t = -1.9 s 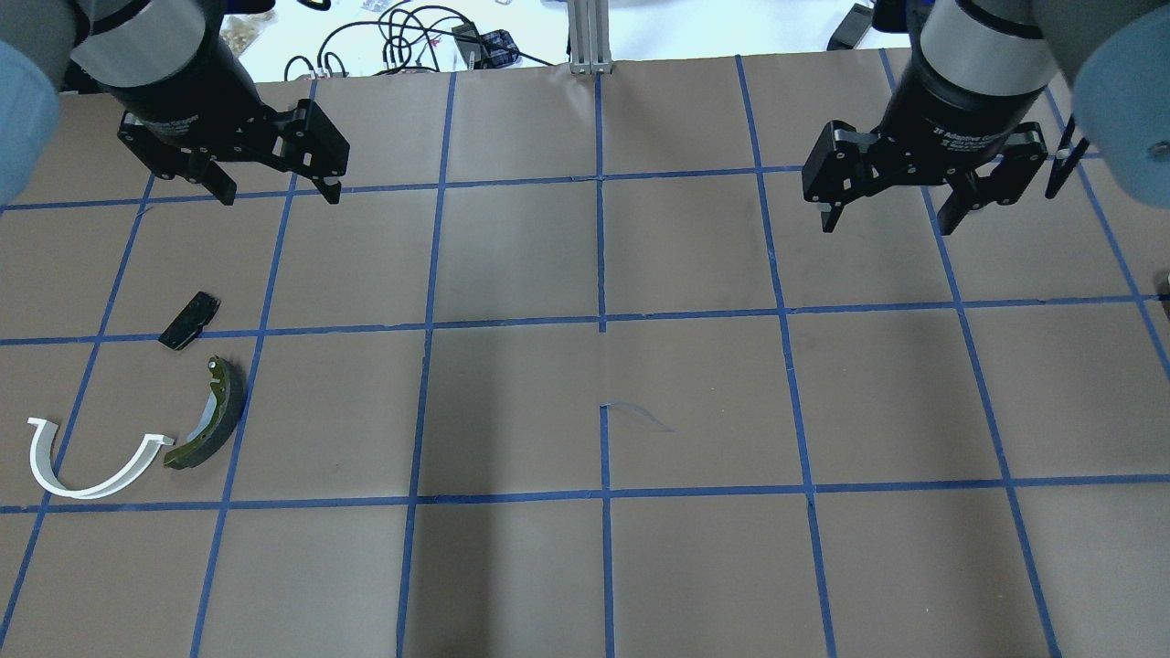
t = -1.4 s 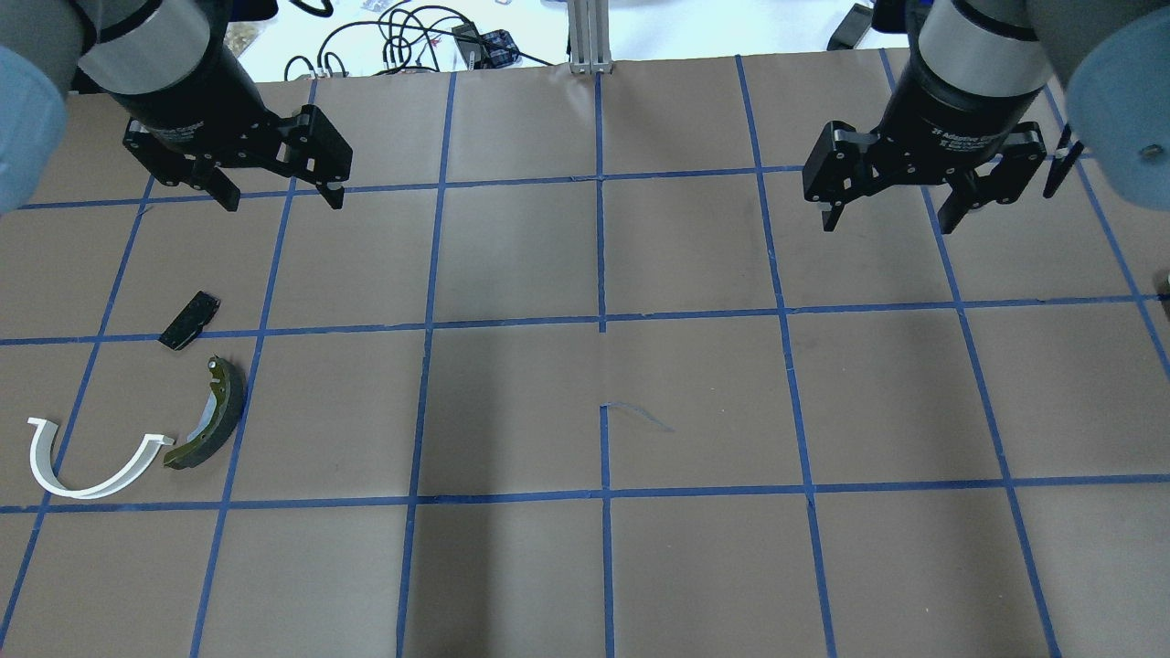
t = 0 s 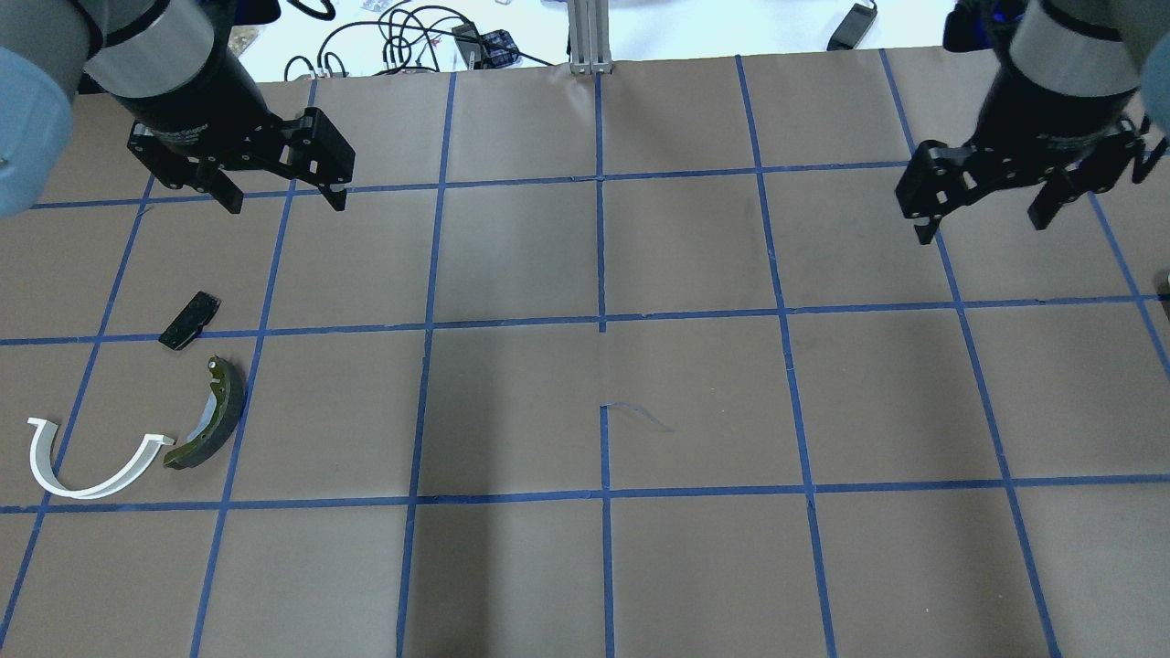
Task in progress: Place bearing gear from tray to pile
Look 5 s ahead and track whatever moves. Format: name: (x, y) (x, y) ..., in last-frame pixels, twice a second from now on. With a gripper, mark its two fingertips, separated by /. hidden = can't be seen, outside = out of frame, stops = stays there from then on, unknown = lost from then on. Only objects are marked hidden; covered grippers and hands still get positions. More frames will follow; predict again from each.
robot's right gripper: (965, 230)/(1072, 211) (1133, 223)/outside outside outside outside outside outside outside outside outside (1038, 273)/(1057, 269)

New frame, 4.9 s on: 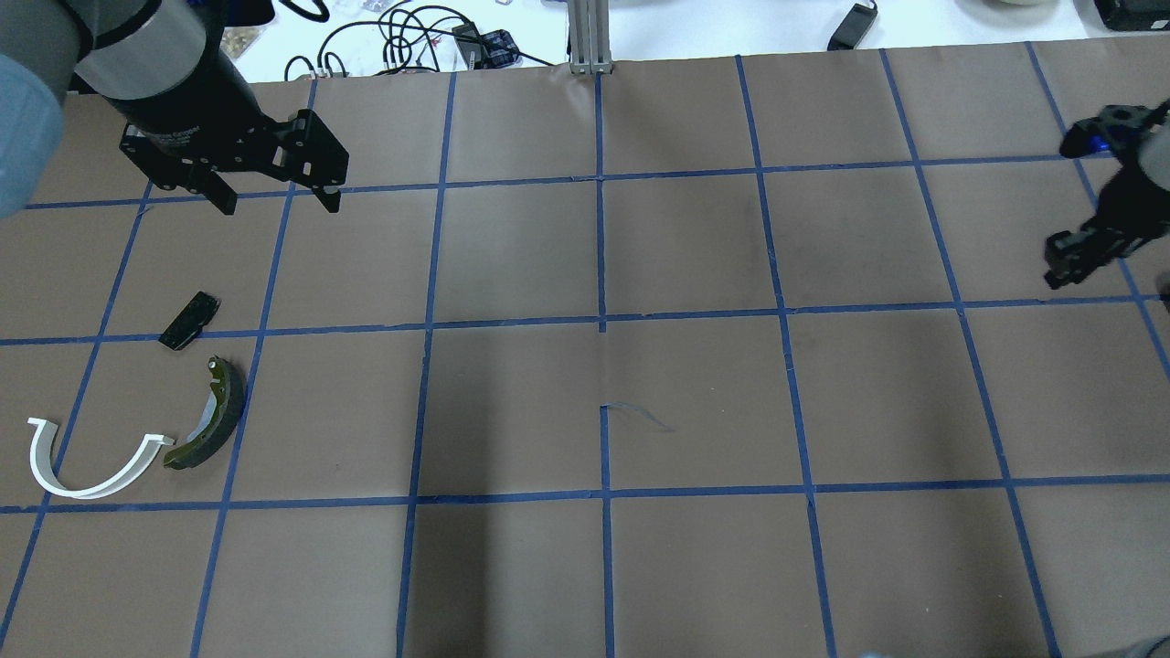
small black bearing gear: (1060, 278) (791, 276) (620, 296) (560, 330) stops
robot's left gripper: (240, 208)/(335, 204) (235, 208)/(330, 205) (235, 212)/(330, 208) (236, 213)/(331, 210) (242, 208)/(336, 201) (345, 212)/(431, 202) (462, 254)/(537, 252) (510, 289)/(575, 291) (519, 311)/(581, 314) (526, 321)/(579, 323) (540, 332)/(572, 334)
robot's right gripper: (1073, 279)/(1091, 273) (790, 274)/(809, 275) (610, 294)/(628, 299) (567, 327)/(588, 332) (617, 276)/(680, 285) (811, 222)/(883, 212) (1068, 237)/(1140, 217) outside outside outside outside

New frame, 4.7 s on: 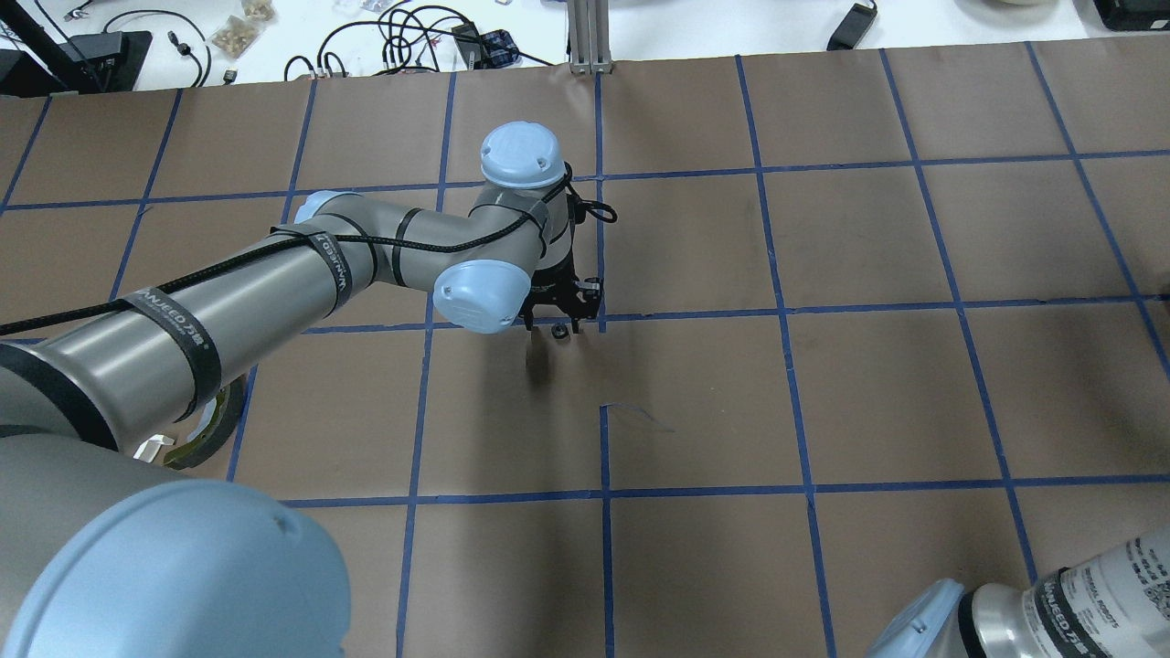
small black bearing gear: (559, 331) (559, 331) (505, 309) (402, 286) (282, 304) (229, 328) stops
small black bearing gear: hidden hidden hidden hidden hidden hidden (1044, 249) (803, 251) (636, 273) (591, 301) (583, 309)
robot's left gripper: (530, 324)/(577, 326) (542, 332)/(572, 335) (536, 316)/(552, 317) (390, 288)/(406, 290) (261, 306)/(277, 309) (221, 332)/(236, 335) (206, 312)/(255, 324) (246, 272)/(304, 288) (303, 264)/(365, 273) (354, 271)/(418, 277) (394, 278)/(458, 280)
robot's right gripper: outside outside outside outside outside outside (1056, 250)/(1075, 248) (793, 242)/(813, 242) (616, 285)/(634, 286) (585, 278)/(620, 280) (660, 192)/(735, 192)

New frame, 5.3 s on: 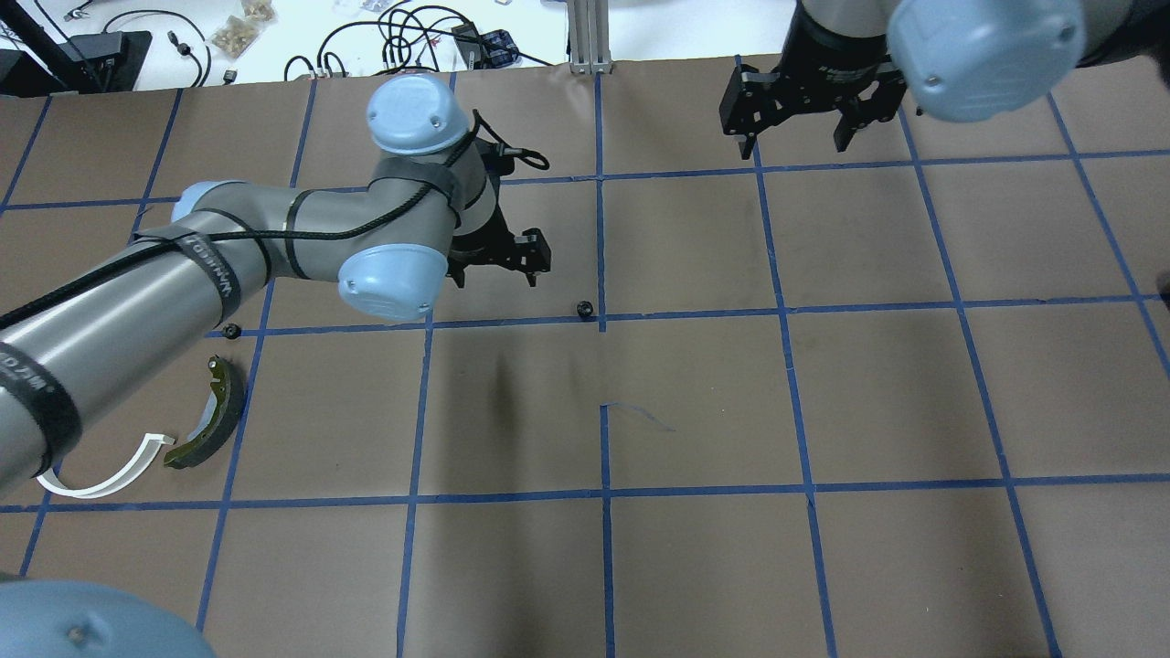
small black bearing gear: (583, 309) (583, 309) (583, 309) (583, 309) (583, 309) (583, 309) (563, 294) (458, 284) (317, 276) (238, 278) (205, 311)
robot's left gripper: (463, 283)/(528, 281) (550, 298)/(613, 295) (564, 300)/(618, 298) (567, 301)/(609, 299) (572, 303)/(598, 302) (575, 304)/(594, 304) (565, 295)/(580, 294) (476, 262)/(492, 262) (318, 268)/(333, 271) (198, 286)/(212, 291) (165, 343)/(178, 347)
robot's right gripper: (748, 156)/(836, 147) (799, 180)/(899, 170) (812, 166)/(917, 156) (813, 160)/(920, 153) (809, 155)/(915, 148) stops

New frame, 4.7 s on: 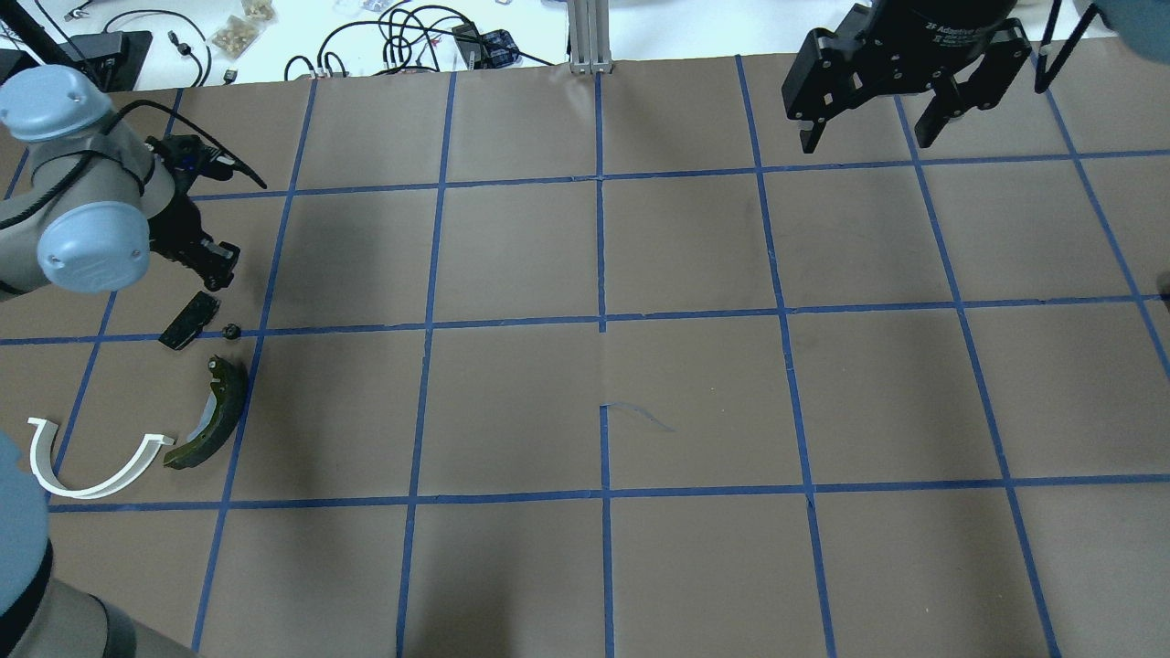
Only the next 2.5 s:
small black bearing gear: (218, 280) (199, 326) (183, 369) stops
robot's left gripper: (170, 302)/(184, 306) (173, 354)/(187, 358) (159, 354)/(192, 364) (164, 288)/(222, 309) (231, 215)/(308, 227) (269, 183)/(360, 192)

